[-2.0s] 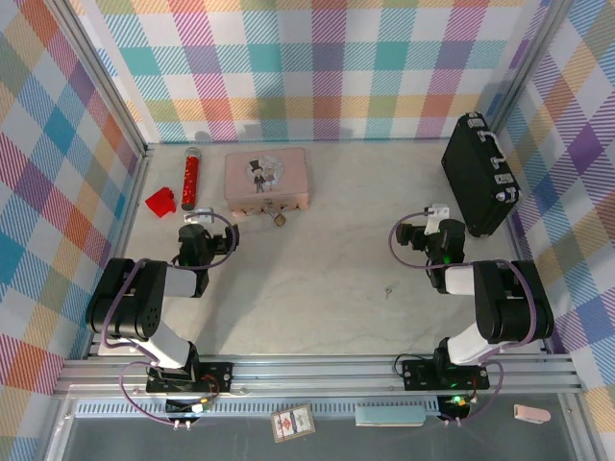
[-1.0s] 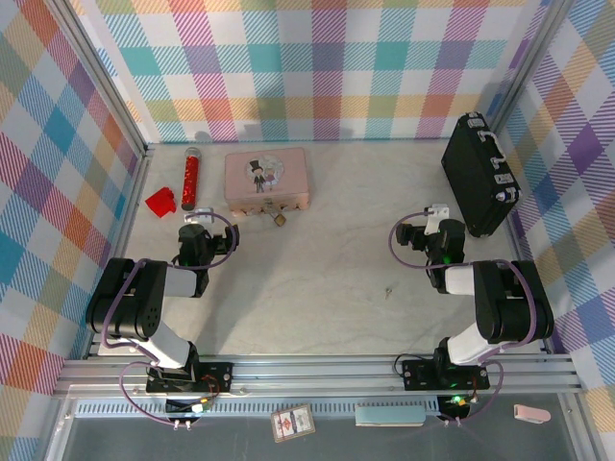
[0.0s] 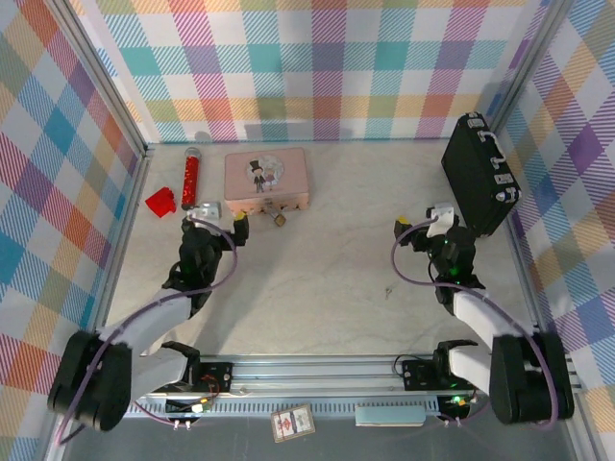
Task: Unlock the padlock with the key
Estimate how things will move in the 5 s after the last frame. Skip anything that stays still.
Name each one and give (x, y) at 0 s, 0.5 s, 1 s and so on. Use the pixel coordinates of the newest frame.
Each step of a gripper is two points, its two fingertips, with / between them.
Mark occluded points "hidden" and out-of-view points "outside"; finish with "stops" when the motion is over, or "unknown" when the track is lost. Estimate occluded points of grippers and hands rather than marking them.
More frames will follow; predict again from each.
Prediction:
pink tin box: (266, 181) (266, 181) (266, 181) (266, 181) (266, 181) (266, 181) (265, 181) (265, 192) (277, 209) (299, 226) (300, 231)
robot's left gripper: (201, 213)/(237, 213) (181, 229)/(215, 212) (223, 271)/(252, 259) (261, 246)/(286, 236) (272, 227)/(291, 218) (274, 219)/(285, 213) (274, 218)/(278, 216) (271, 231)/(273, 230) (299, 257)/(302, 257) (322, 269)/(325, 269) (317, 277)/(321, 277)
robot's right gripper: (402, 217)/(435, 213) (420, 208)/(450, 217) (402, 252)/(423, 266) (395, 258)/(414, 271) (396, 261)/(414, 274) (395, 263)/(413, 276) (395, 264)/(413, 277) (393, 268)/(411, 284) (389, 269)/(408, 287) (383, 273)/(405, 291) (382, 282)/(401, 291)

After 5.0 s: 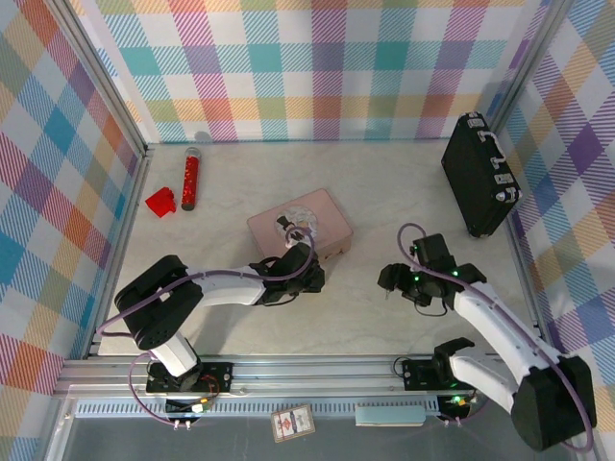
small silver key: (388, 292) (388, 292) (388, 292) (388, 292) (388, 292) (388, 292) (383, 288) (371, 278) (355, 261) (333, 244) (321, 249)
robot's left gripper: (317, 277)/(321, 277) (312, 282)/(321, 282) (300, 284)/(318, 282) (300, 283)/(320, 281) (297, 283)/(318, 282) (294, 284)/(315, 283) (292, 283)/(314, 281) (292, 278)/(313, 276) (299, 268)/(314, 267) (308, 269)/(314, 258) (316, 263)/(317, 248)
robot's right gripper: (382, 282)/(402, 292) (381, 282)/(397, 285) (380, 287)/(391, 287) (386, 292)/(393, 291) (389, 291)/(394, 290) (390, 290)/(394, 290) (395, 290)/(395, 290) (385, 274)/(385, 275) (360, 261)/(360, 261) (334, 240)/(334, 240) (325, 246)/(325, 246)

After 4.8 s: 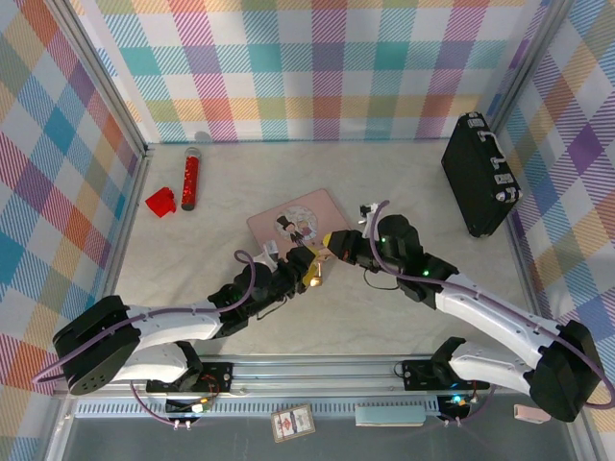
small silver key: (323, 244) (318, 256) (314, 261) (315, 266) (316, 268) (316, 268) (316, 267) (321, 247) (327, 240) (332, 245) (333, 245)
robot's left gripper: (315, 266)/(318, 253) (316, 261)/(316, 246) (315, 262)/(315, 242) (315, 260)/(315, 243) (315, 258)/(315, 246) (315, 255)/(315, 250) (313, 254)/(313, 253) (308, 243)/(308, 243) (326, 228)/(326, 228) (332, 231)/(332, 231) (334, 231)/(334, 231)
robot's right gripper: (325, 240)/(325, 240) (324, 252)/(324, 252) (313, 254)/(313, 254) (316, 257)/(316, 257) (317, 263)/(317, 263) (317, 263)/(317, 263) (319, 262)/(319, 262) (322, 264)/(329, 268) (333, 255)/(339, 256) (334, 252)/(338, 249) (332, 253)/(334, 252)

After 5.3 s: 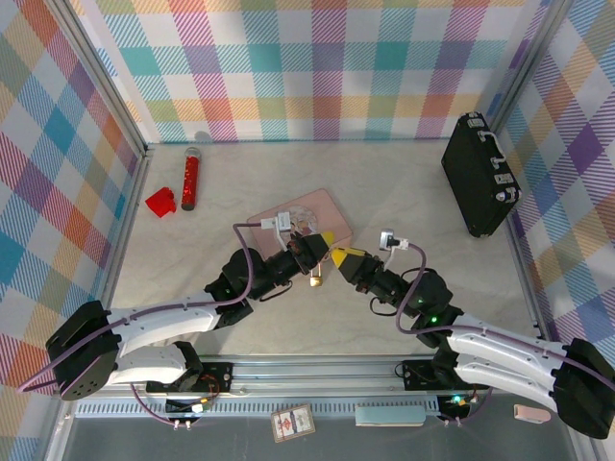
small silver key: (333, 246) (334, 245) (335, 245) (335, 245) (334, 246) (329, 256) (321, 272) (321, 274) (322, 273) (322, 267) (323, 258)
robot's left gripper: (333, 235)/(333, 235) (335, 235)/(335, 235) (335, 235)/(335, 235) (335, 235)/(335, 235) (335, 233)/(335, 233) (303, 233)/(311, 234) (310, 253)/(316, 259) (319, 262)/(322, 265) (320, 265)/(323, 268) (321, 265)/(322, 265) (319, 253)/(320, 253)
robot's right gripper: (334, 252)/(335, 250) (334, 250)/(336, 248) (335, 248)/(337, 247) (332, 249)/(333, 248) (333, 246)/(333, 246) (333, 259)/(334, 259) (325, 274)/(325, 274) (325, 274)/(325, 274) (325, 273)/(325, 273) (325, 272)/(326, 270) (325, 265)/(331, 257)

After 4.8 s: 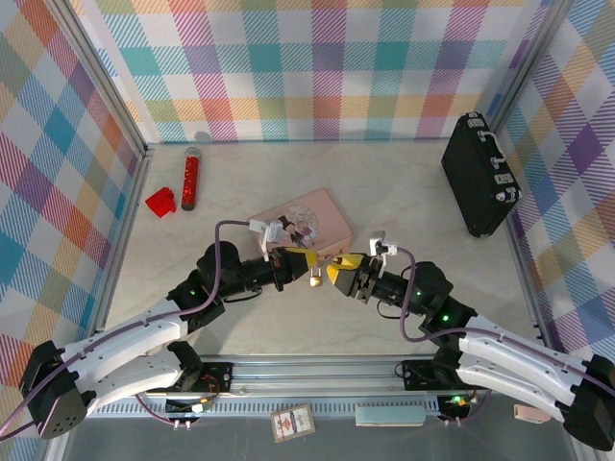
small silver key: (322, 258) (325, 258) (327, 258) (328, 258) (329, 257) (331, 255) (331, 256) (338, 261) (344, 264) stops
robot's left gripper: (316, 255)/(316, 255) (322, 251)/(322, 251) (323, 252)/(323, 252) (326, 250)/(326, 250) (327, 252)/(328, 252) (327, 252)/(327, 252) (327, 253)/(328, 254) (288, 247)/(302, 250) (294, 283)/(315, 291) (297, 275)/(317, 281) (285, 264)/(306, 268)
robot's right gripper: (328, 267)/(333, 260) (326, 261)/(331, 254) (322, 265)/(325, 261) (328, 262)/(329, 260) (331, 260)/(332, 257) (331, 258)/(332, 257) (332, 259)/(332, 259) (340, 257)/(340, 257) (346, 265)/(346, 265) stops

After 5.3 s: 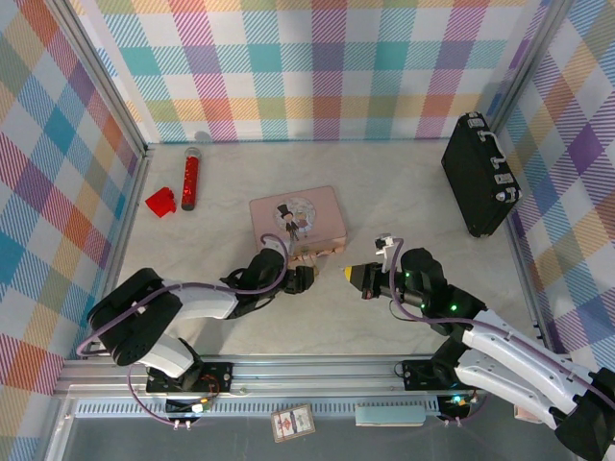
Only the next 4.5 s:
small silver key: (344, 269) (344, 270) (343, 272) (343, 273) (347, 275) (343, 283) (343, 282) (339, 283) (335, 283) (331, 283)
robot's left gripper: (291, 268)/(311, 271) (300, 267)/(315, 267) (310, 267)/(316, 268) (311, 268)/(313, 268) (307, 272)/(310, 272) (308, 273)/(311, 273) (311, 276)/(313, 275) (313, 275)/(315, 274) stops
robot's right gripper: (347, 270)/(347, 270) (347, 271)/(347, 271) (348, 274)/(348, 274) (345, 276)/(346, 276) (350, 276)/(350, 276) (346, 285)/(346, 285) (346, 284)/(346, 285) (342, 283)/(342, 283) (334, 281)/(334, 281) (333, 284)/(333, 284)

